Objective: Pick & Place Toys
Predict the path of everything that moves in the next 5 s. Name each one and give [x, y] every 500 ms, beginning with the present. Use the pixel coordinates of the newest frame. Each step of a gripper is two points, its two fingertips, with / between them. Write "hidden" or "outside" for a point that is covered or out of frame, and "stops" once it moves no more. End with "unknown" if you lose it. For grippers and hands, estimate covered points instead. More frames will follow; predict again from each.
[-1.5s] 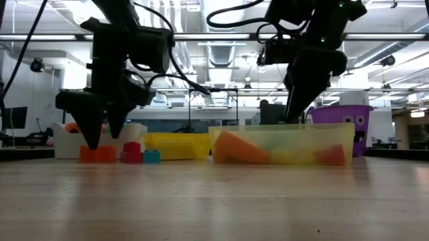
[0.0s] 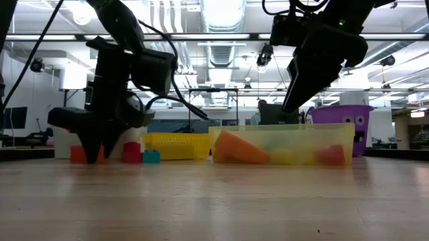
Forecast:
orange toy block: [87, 155] hidden hidden hidden hidden hidden hidden hidden hidden hidden [56, 118]
robot's left gripper: [106, 158]/[93, 162] [99, 157]/[95, 158] [114, 146]/[110, 147] [54, 125]/[35, 122] outside outside outside outside outside outside [19, 138]/[25, 129]
robot's right gripper: [287, 111]/[284, 111] [288, 112]/[285, 111] [289, 112]/[286, 112] [293, 117]/[290, 116] [294, 114]/[289, 114] [291, 106]/[286, 107] stops

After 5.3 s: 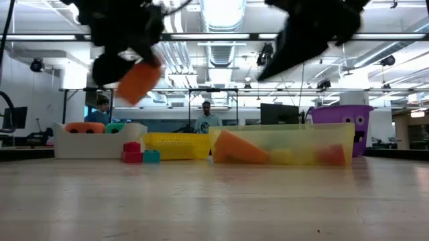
orange toy block: [139, 81] hidden hidden hidden hidden hidden hidden hidden [266, 22] [271, 59] [277, 106]
robot's left gripper: [142, 93]/[151, 70] [216, 1]/outside outside outside outside outside outside outside [176, 28]/outside [162, 56]/[169, 34] [159, 62]/[167, 42]
robot's right gripper: [263, 81]/[261, 82] outside/[229, 13] outside outside outside outside outside outside [267, 8]/[268, 12] [287, 92]/[288, 93] [297, 142]/[298, 141]

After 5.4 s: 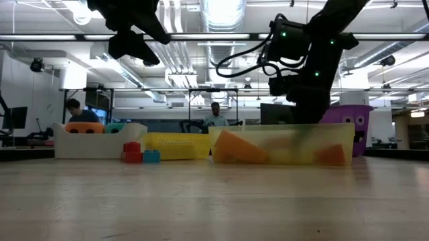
red toy block: [132, 153] [132, 153] [132, 153] [132, 153] [132, 153] [130, 153] [124, 153] [122, 153] [122, 153] [122, 148] [134, 125]
robot's left gripper: [159, 63]/[167, 44] [159, 63]/[167, 44] [154, 74]/[163, 57] [137, 114]/[142, 111] [119, 132]/[136, 132] [113, 148]/[139, 149] [109, 147]/[131, 149] [111, 147]/[128, 149] [112, 155]/[135, 156] [111, 160]/[123, 162] [112, 157]/[122, 158]
robot's right gripper: [296, 145]/[296, 145] [297, 145]/[298, 145] [297, 145]/[299, 145] [300, 131]/[300, 134] [296, 109]/[296, 113] [304, 104]/[300, 108] [308, 102]/[303, 105] [301, 97]/[298, 102] [303, 97]/[300, 101] [304, 96]/[300, 100] [301, 94]/[297, 99]

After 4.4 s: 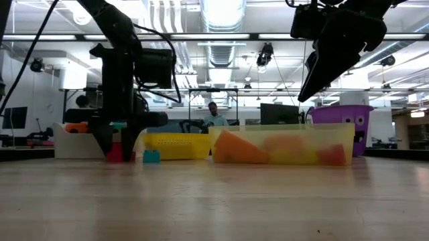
red toy block: [120, 153] [131, 130] [143, 106] hidden hidden hidden hidden hidden hidden hidden [311, 107]
robot's left gripper: [109, 160]/[125, 161] [112, 160]/[122, 161] [133, 117]/[142, 113] outside outside outside outside outside [192, 18]/outside [184, 49]/[195, 7] [180, 57]/[191, 20]
robot's right gripper: [305, 97]/[300, 101] [302, 95]/[298, 100] [284, 76]/[275, 78] outside outside outside outside outside outside [302, 52]/[302, 52] [313, 106]/[313, 106]

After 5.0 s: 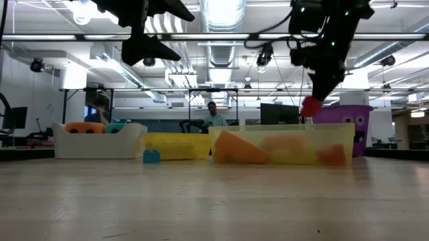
red toy block: [311, 107] [311, 119] [311, 130] [311, 142] stops
teal toy block: [151, 157] [151, 157] [151, 157] [151, 157] [151, 157] [151, 157] [151, 157] [151, 157] [151, 157] [148, 157] [146, 146]
robot's left gripper: [180, 57]/[191, 20] [178, 61]/[189, 25] [175, 64]/[187, 31] [172, 67]/[185, 34] [168, 71]/[183, 38] [152, 94]/[176, 69] [141, 126]/[170, 111] [131, 156]/[166, 150] [139, 159]/[167, 154] [144, 161]/[156, 159] [143, 154]/[155, 151]
robot's right gripper: [313, 106]/[313, 106] [315, 127]/[315, 127] [313, 132]/[313, 132] [310, 139]/[310, 139] [310, 139]/[310, 139] [312, 140]/[314, 139] [313, 121]/[316, 122] [306, 93]/[310, 97] [309, 84]/[310, 89] stops

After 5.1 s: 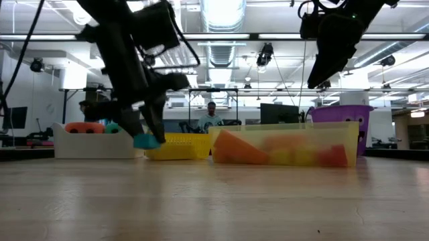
teal toy block: [147, 141] [191, 44] hidden hidden hidden hidden hidden [257, 45] [253, 106] [251, 129] [250, 139]
robot's left gripper: [146, 146]/[158, 143] [201, 41]/[207, 27] outside outside outside outside outside [161, 28]/outside [140, 49]/[157, 27] [136, 57]/[154, 37] [135, 59]/[153, 40]
robot's right gripper: [310, 83]/[310, 88] [288, 38]/[280, 44] outside outside outside outside outside [251, 21]/[252, 27] [242, 111]/[245, 113] [241, 141]/[244, 141] [239, 141]/[243, 141]

